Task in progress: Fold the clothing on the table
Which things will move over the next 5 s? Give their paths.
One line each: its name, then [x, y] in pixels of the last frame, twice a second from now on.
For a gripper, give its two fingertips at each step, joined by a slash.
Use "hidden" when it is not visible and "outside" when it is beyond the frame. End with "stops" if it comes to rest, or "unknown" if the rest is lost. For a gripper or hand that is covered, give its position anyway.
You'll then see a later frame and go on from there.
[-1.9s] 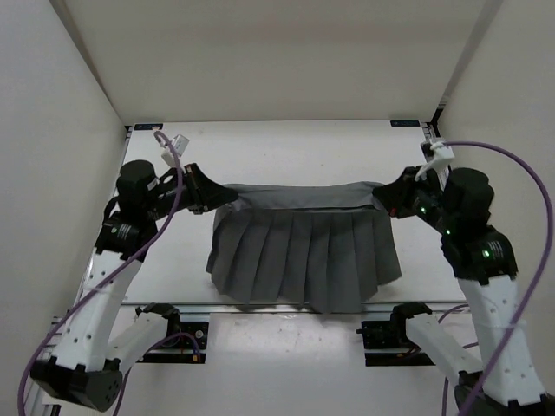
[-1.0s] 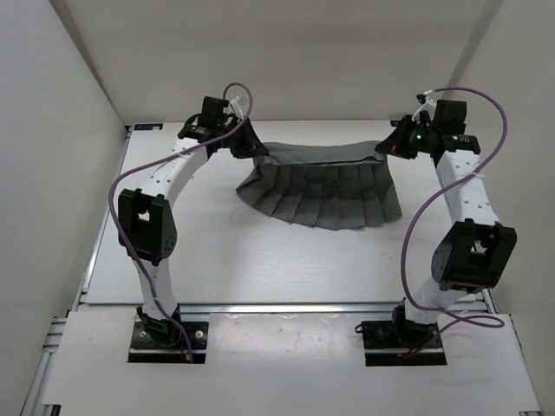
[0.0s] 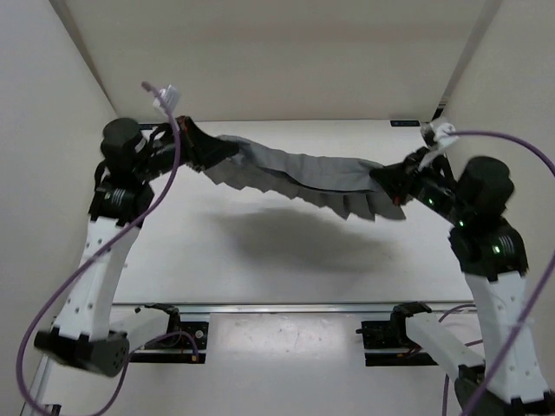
gray pleated skirt: [305, 176] [303, 249] [308, 227] [309, 211] [309, 202] [307, 200] [299, 224] [301, 222] [303, 219] [305, 216] [307, 202]
robot's left gripper: [236, 144]/[237, 144] [238, 188]/[239, 188] [260, 175]/[261, 174] [263, 161]/[264, 161] [260, 140]/[261, 140] [253, 170]/[254, 169] [244, 210]/[245, 210] [216, 238]/[230, 234] [251, 233]/[251, 233] [263, 220]/[263, 220] [257, 212]/[257, 212]
robot's right gripper: [372, 168]/[372, 168] [364, 188]/[364, 188] [363, 188]/[363, 188] [361, 167]/[361, 167] [359, 159]/[359, 159] [356, 177]/[356, 177] [343, 237]/[343, 237] [350, 261]/[362, 268] [339, 256]/[339, 256] [340, 226]/[340, 226] [366, 182]/[380, 191]

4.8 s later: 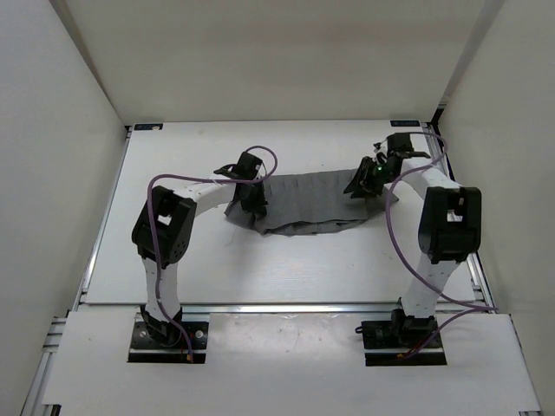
gray pleated skirt: [310, 202] [302, 202] [302, 202] [292, 207] [298, 208] [309, 208] [313, 212] [331, 218] [316, 204] [304, 199] [294, 203]
robot's left gripper: [265, 211]/[265, 211] [249, 207]/[249, 207] [250, 198]/[250, 198] [250, 199]/[250, 199] [247, 180]/[251, 179] [236, 202]/[244, 200] [236, 198]/[245, 198] [257, 211]/[266, 211] [267, 219]/[275, 219] [265, 220]/[273, 220] [252, 222]/[261, 221]
robot's right gripper: [346, 192]/[352, 196] [380, 190]/[396, 200] [363, 185]/[376, 193] [339, 202]/[343, 204] [350, 211]/[350, 211] [361, 219]/[361, 219] [358, 222]/[358, 222] [383, 227]/[383, 227] [361, 178]/[361, 178] [309, 177]/[309, 177] [286, 189]/[288, 192]

